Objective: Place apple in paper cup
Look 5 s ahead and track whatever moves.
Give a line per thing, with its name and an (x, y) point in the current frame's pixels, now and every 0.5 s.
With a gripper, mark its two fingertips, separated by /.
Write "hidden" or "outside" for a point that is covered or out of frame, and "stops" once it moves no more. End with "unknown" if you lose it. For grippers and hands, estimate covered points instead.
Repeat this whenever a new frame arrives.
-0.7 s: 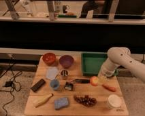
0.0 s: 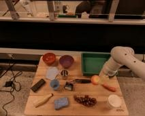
red-yellow apple: (96, 80) (99, 83) (102, 85) (105, 87) (105, 88) (105, 88) (107, 87) (113, 88) (115, 92) (116, 94) (116, 97)
robot's right gripper: (100, 79)/(100, 78) (102, 78)/(102, 77) (107, 82)/(107, 81) (110, 86)/(110, 85) (110, 86)/(110, 85) (110, 86)/(110, 85) (111, 86)/(111, 85) (118, 86)/(118, 85) (121, 90)/(121, 89) (122, 93)/(122, 92) (122, 95)/(122, 94)

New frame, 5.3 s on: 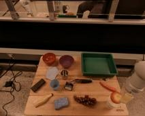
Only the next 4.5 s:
red-yellow apple: (116, 98) (116, 98) (116, 99) (116, 99) (116, 98) (115, 100) stops
robot's right gripper: (122, 96)/(122, 95) (122, 96)/(122, 95) (122, 97)/(122, 96) (122, 97)/(122, 96) (123, 102)/(121, 92) (123, 106)/(122, 88) stops

